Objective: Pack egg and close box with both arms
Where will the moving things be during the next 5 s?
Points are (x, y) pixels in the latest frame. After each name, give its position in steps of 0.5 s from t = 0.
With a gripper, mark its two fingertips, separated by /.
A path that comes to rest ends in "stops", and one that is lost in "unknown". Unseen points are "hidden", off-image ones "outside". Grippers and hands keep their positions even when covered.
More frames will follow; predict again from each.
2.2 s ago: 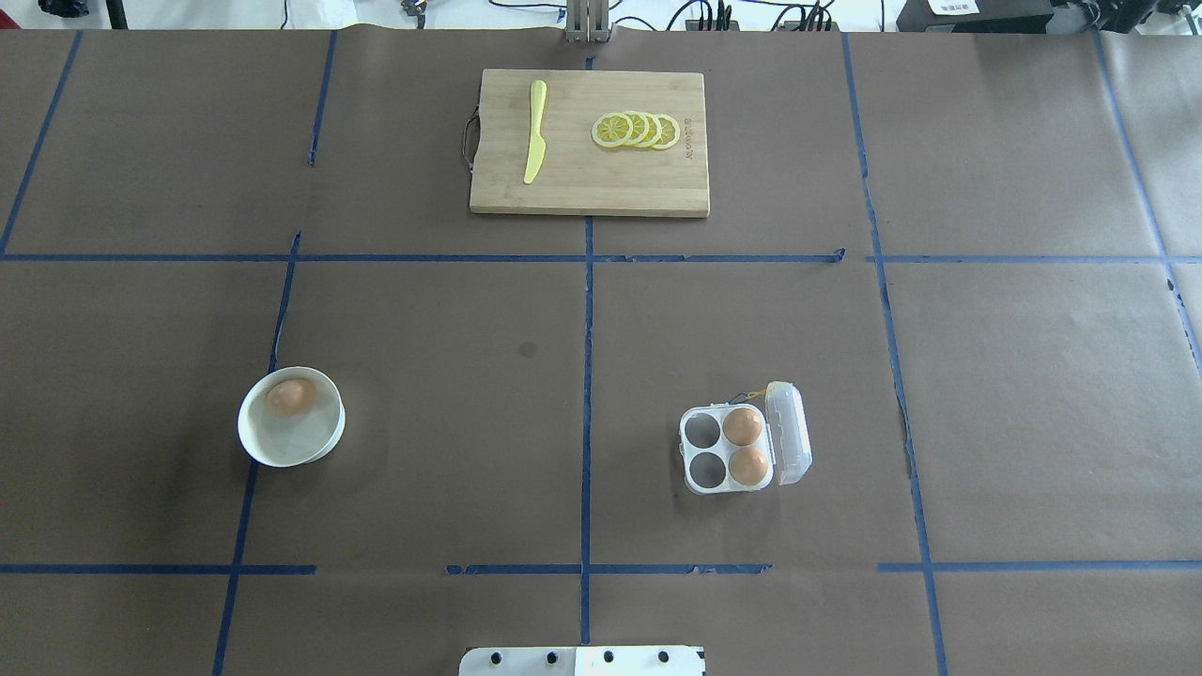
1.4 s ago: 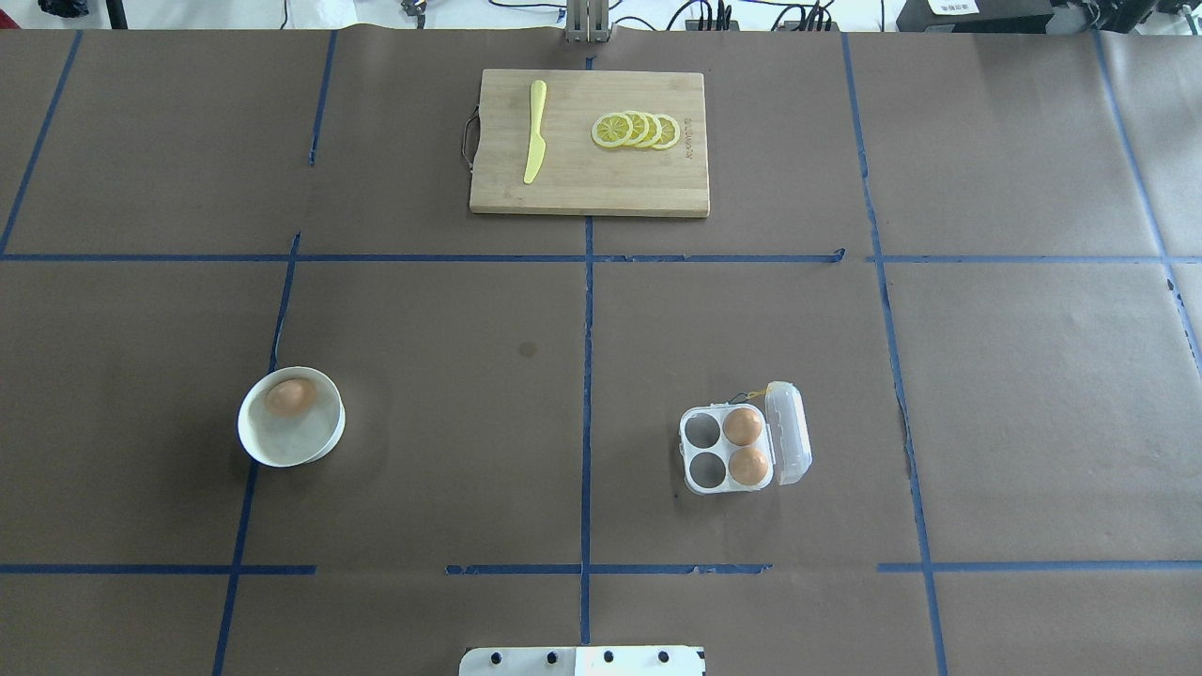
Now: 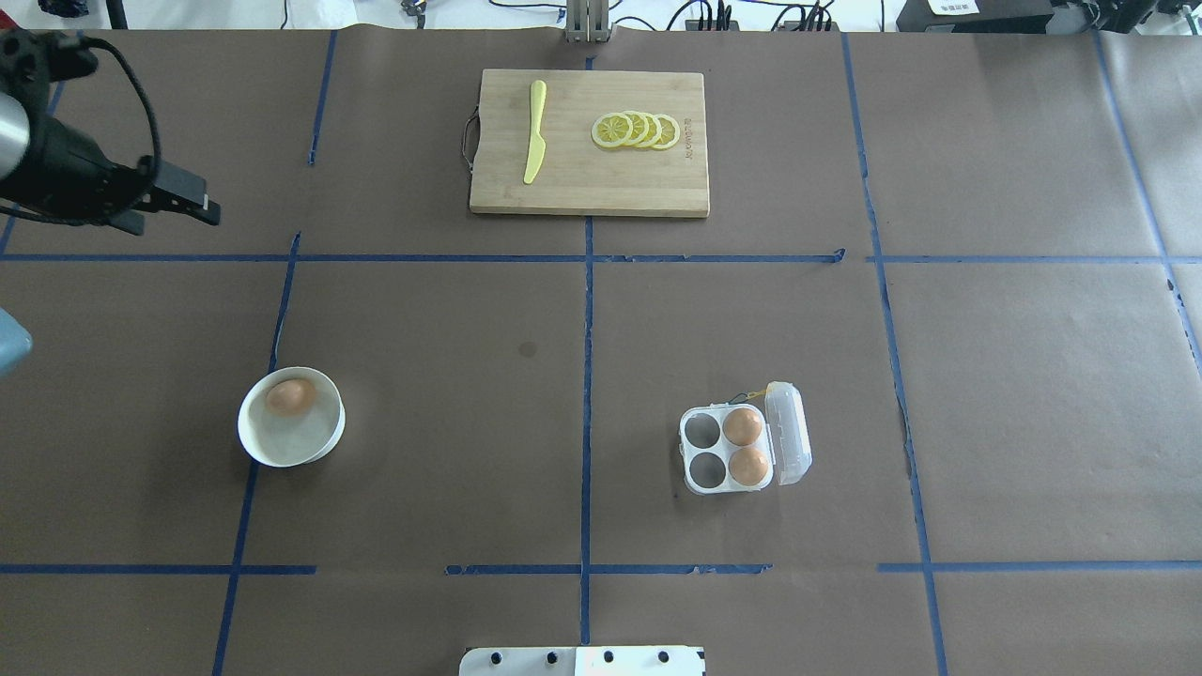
robot's left gripper: (146, 229)/(218, 221) (225, 336)/(298, 325) (248, 380)/(318, 370) (256, 403)/(324, 393) (261, 414)/(325, 405) (262, 416)/(324, 407) (264, 416)/(325, 407) (266, 415)/(325, 407) (269, 415)/(322, 408) stops

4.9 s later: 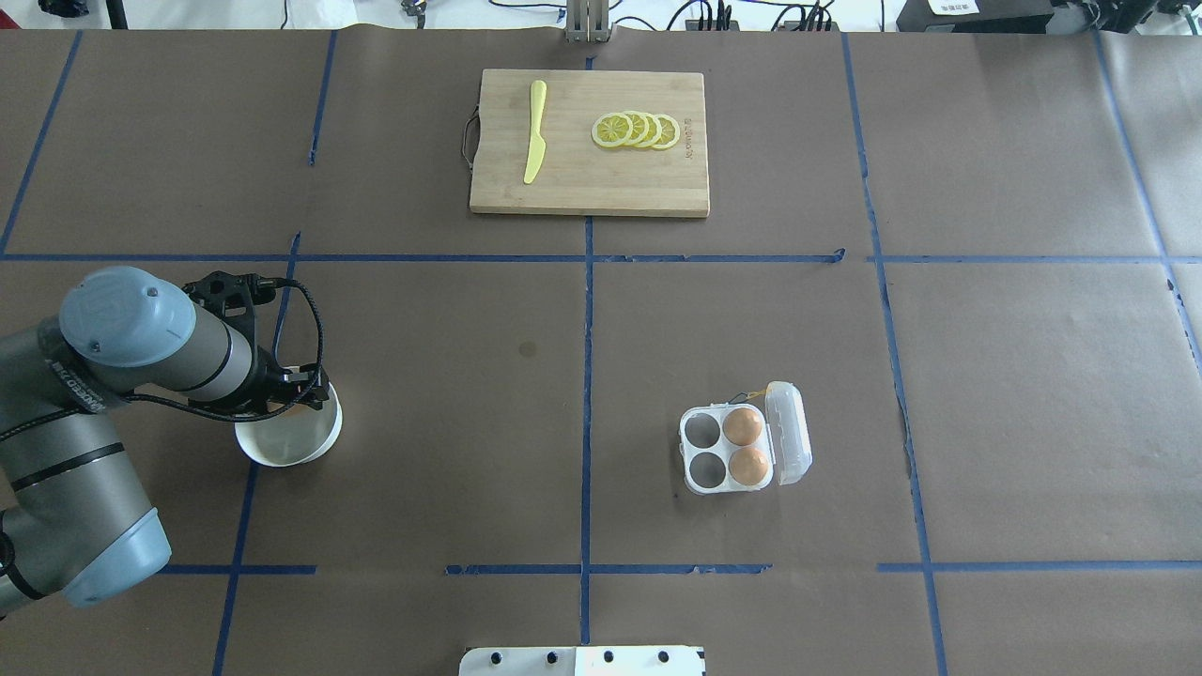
brown egg: hidden hidden hidden (300, 364) (309, 364) (319, 367) (314, 359) (322, 352) (324, 346) (321, 344) hidden
white bowl: (287, 415) (293, 403) (298, 392) (302, 383) (303, 383) (304, 381) (304, 375) (303, 367) stops
robot's left gripper: (267, 410)/(316, 403) (269, 409)/(314, 402) (292, 401)/(300, 400) (282, 404)/(314, 399) (278, 403)/(325, 395) (292, 380)/(342, 372) (278, 361)/(332, 352) (284, 358)/(338, 349) (290, 357)/(338, 349) (287, 353)/(335, 345) (275, 360)/(328, 351)

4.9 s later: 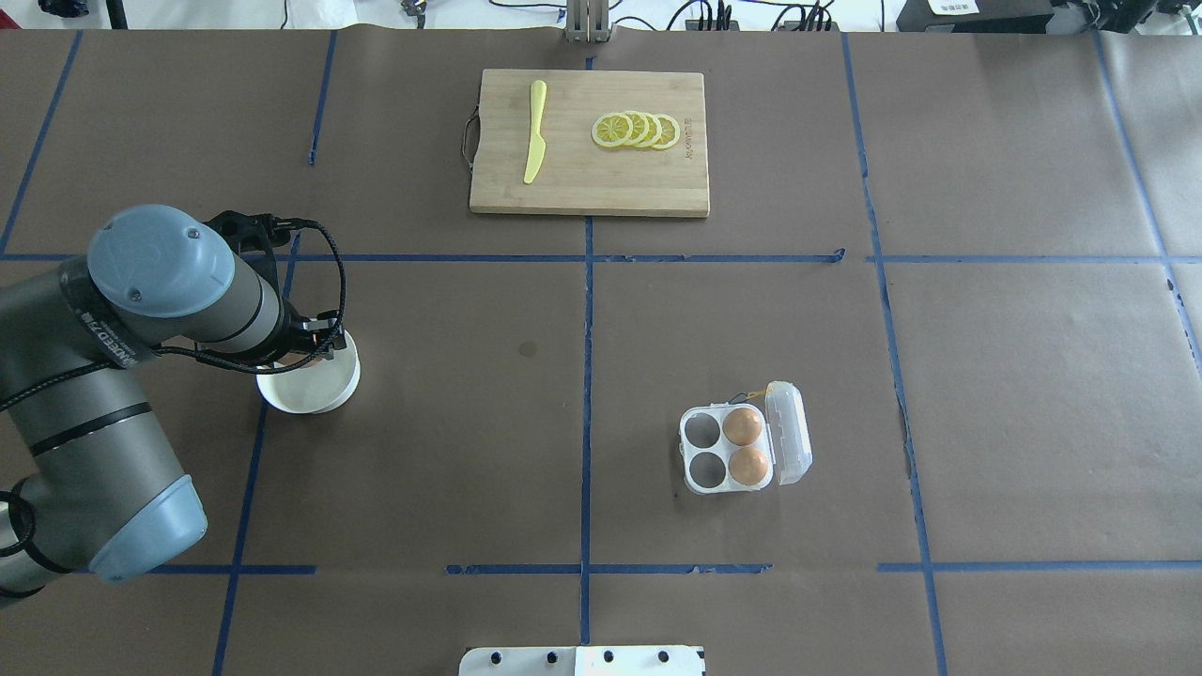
brown egg: hidden (394, 332) (549, 341) (618, 377) (687, 413) (707, 427) stops
robot's left gripper: (274, 360)/(326, 351) (359, 336)/(412, 325) (540, 358)/(584, 335) (664, 423)/(705, 403) (702, 433)/(742, 414) (699, 433)/(740, 415) (683, 427)/(742, 401) (642, 376)/(705, 347) (517, 320)/(587, 293) (378, 214)/(456, 198) (274, 141)/(355, 138)
robot's right gripper: outside outside outside outside outside outside outside outside (1093, 241)/(1157, 258) (952, 333)/(985, 342) (898, 417)/(898, 417)

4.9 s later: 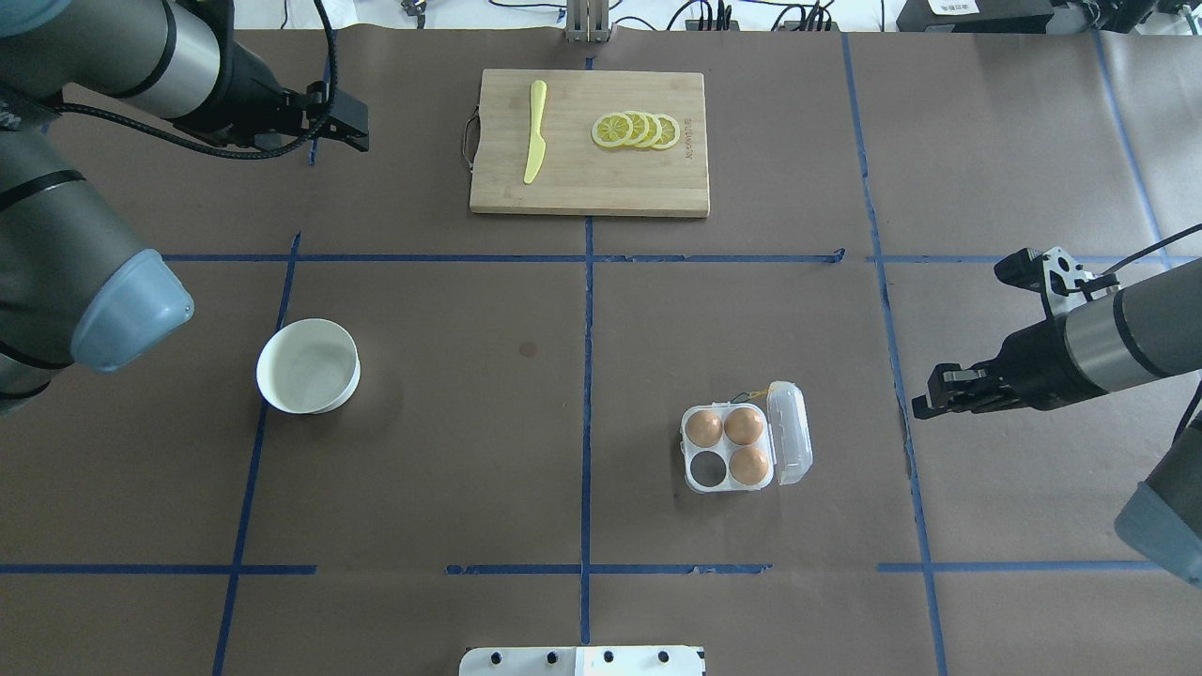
robot's left gripper: (284, 148)/(364, 144) (263, 135)/(344, 135) (248, 143)/(328, 148) (160, 162)/(240, 174) outside/(60, 163) outside outside outside outside outside outside
robot's right gripper: (912, 406)/(912, 406) (804, 439)/(804, 439) (666, 423)/(666, 423) (608, 371)/(650, 383) (687, 299)/(767, 311) (875, 222)/(958, 209) (1163, 243)/outside outside outside outside outside

